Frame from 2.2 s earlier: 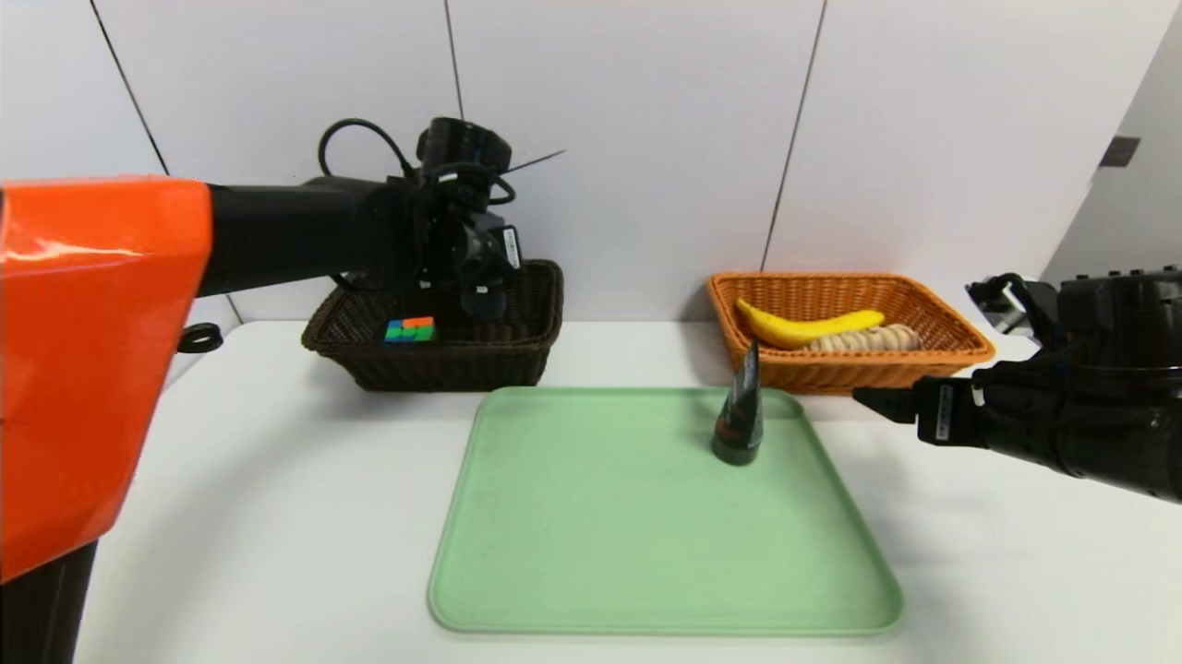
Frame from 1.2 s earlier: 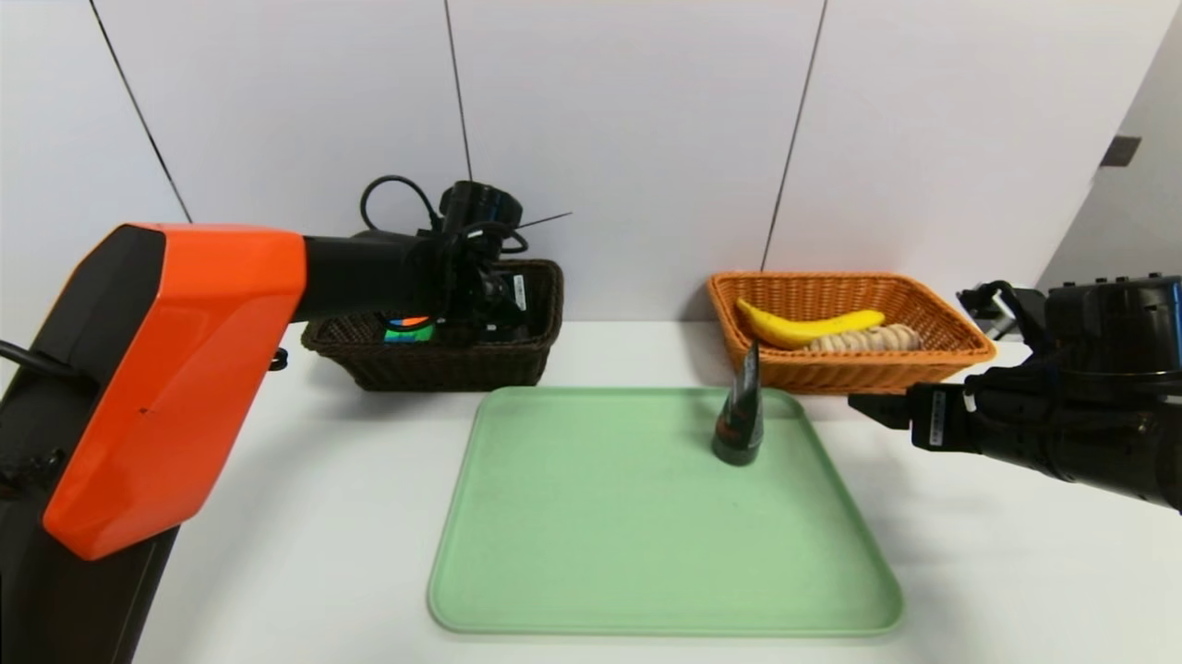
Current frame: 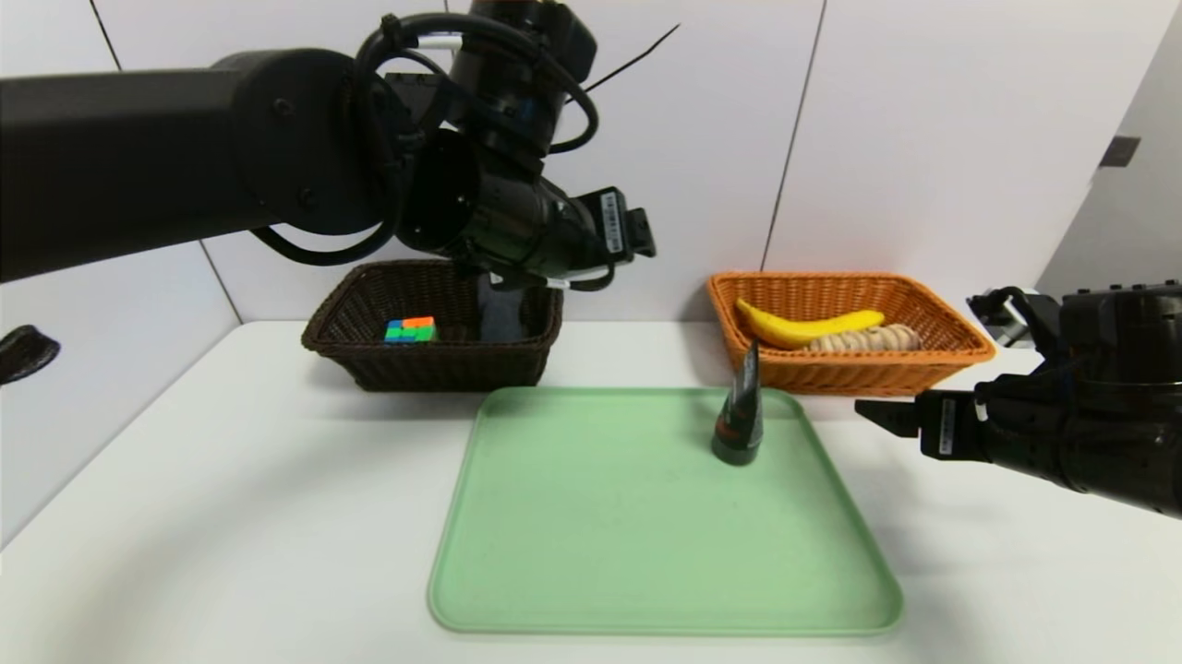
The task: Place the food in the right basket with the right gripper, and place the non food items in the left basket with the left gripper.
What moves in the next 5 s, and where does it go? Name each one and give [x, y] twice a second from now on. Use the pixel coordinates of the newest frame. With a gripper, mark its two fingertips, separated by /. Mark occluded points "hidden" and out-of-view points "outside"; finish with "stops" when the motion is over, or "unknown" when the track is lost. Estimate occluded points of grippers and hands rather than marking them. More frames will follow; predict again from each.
black cosmetic tube: [739, 408] [739, 408] hidden hidden hidden hidden hidden hidden hidden hidden [700, 245]
robot's left gripper: [549, 269]/[644, 247] [644, 352]/[766, 340] [703, 385]/[829, 387] [709, 379]/[821, 400] [710, 391]/[812, 419] [706, 388]/[802, 414] [700, 379]/[791, 400] [705, 383]/[773, 400] [727, 388]/[745, 393] [735, 349]/[755, 353] [686, 233]/[711, 236]
robot's right gripper: [865, 409]/[954, 409] [865, 401]/[953, 401] [854, 382]/[940, 384] [854, 384]/[940, 386] [876, 364]/[963, 366] [902, 372]/[987, 375] [900, 379]/[985, 381] stops

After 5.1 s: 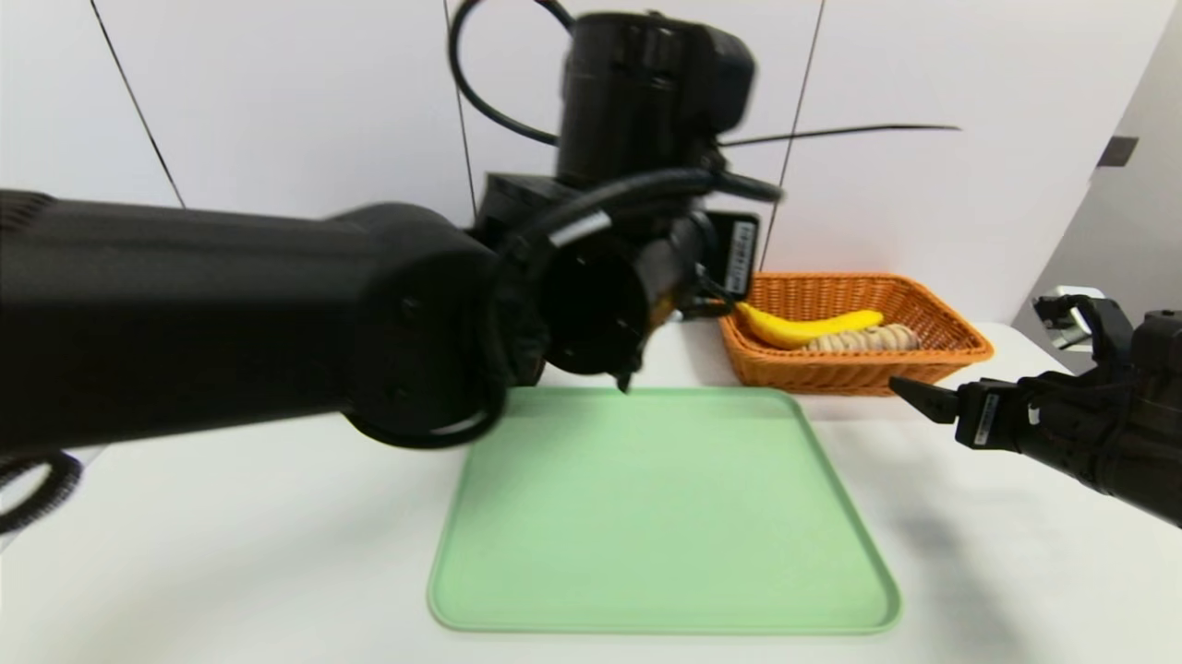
black cosmetic tube: [700, 245] [493, 194] [441, 248] [458, 297] [461, 305] [463, 314] stops
robot's left gripper: [653, 216]/[677, 218] [456, 180]/[475, 178] [448, 250]/[464, 248] [459, 282]/[474, 281] [449, 292]/[486, 289] [414, 236]/[477, 232] [325, 246]/[420, 249] [111, 352]/[244, 345] outside/[24, 532] outside outside
robot's right gripper: [898, 384]/[981, 385] [895, 383]/[978, 384] [893, 382]/[976, 383] [889, 384]/[971, 385] [888, 384]/[970, 384] [889, 380]/[972, 380] [889, 384]/[973, 381] [940, 426]/[1043, 420] [1038, 466]/[1166, 468] [1171, 560]/outside outside

